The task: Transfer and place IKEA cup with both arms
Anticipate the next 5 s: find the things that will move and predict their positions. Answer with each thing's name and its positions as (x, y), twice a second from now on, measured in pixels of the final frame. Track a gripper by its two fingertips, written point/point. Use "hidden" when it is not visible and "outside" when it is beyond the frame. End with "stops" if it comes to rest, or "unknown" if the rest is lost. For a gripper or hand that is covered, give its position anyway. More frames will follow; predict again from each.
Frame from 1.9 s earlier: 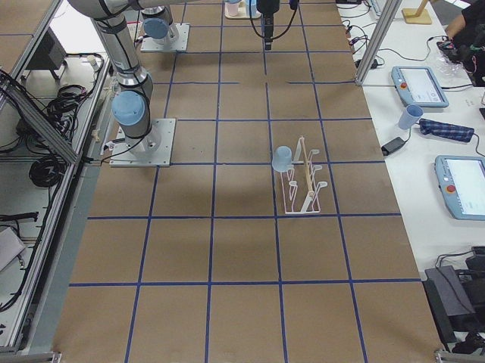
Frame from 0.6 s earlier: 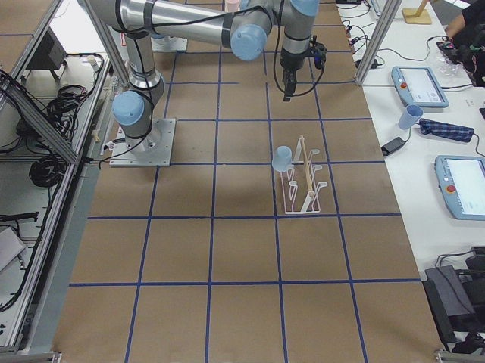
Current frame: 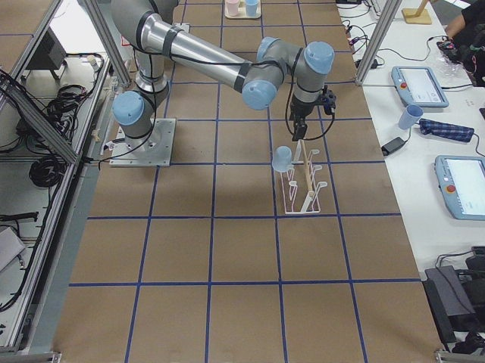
light blue cup: (282, 159) (282, 159) (282, 159) (282, 159) (282, 159) (282, 159) (278, 149) (274, 138) hidden hidden hidden
robot's right gripper: (293, 119)/(295, 139) (286, 134)/(289, 154) (283, 140)/(286, 159) (282, 143)/(285, 163) (282, 145)/(285, 164) (283, 150)/(285, 163) (284, 146)/(287, 160) (277, 131)/(279, 145) (264, 104)/(265, 118) (252, 60)/(254, 75) (247, 18)/(244, 37)

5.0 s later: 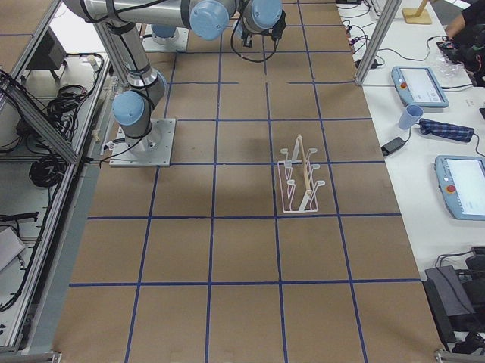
robot's left gripper: outside (254, 0)/outside outside (246, 3)/outside (244, 2)/outside (243, 3)/outside (240, 2)/outside outside outside outside outside
robot's right gripper: (247, 18)/(244, 36) outside/(239, 8) outside/(234, 1) outside outside stops

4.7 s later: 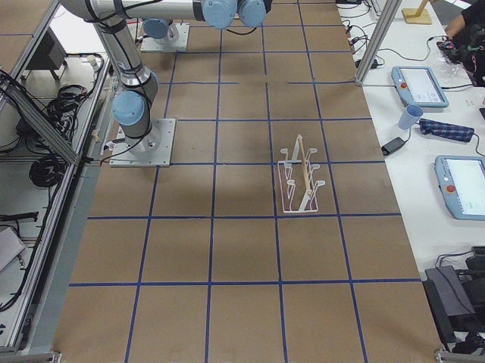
robot's left gripper: outside outside outside outside (243, 5)/(243, 5) (246, 6)/(246, 6) outside outside outside outside outside
robot's right gripper: outside outside outside outside outside/(240, 19) (246, 17)/(244, 41) (253, 31)/(254, 51) (259, 38)/(262, 54) (264, 39)/(267, 55) (272, 39)/(274, 54) (278, 37)/(280, 53)

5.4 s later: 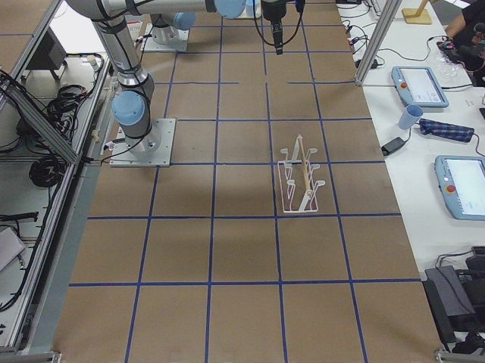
robot's right gripper: (278, 38)/(280, 54) (277, 38)/(279, 54) (272, 39)/(273, 54) (270, 39)/(272, 55) stops

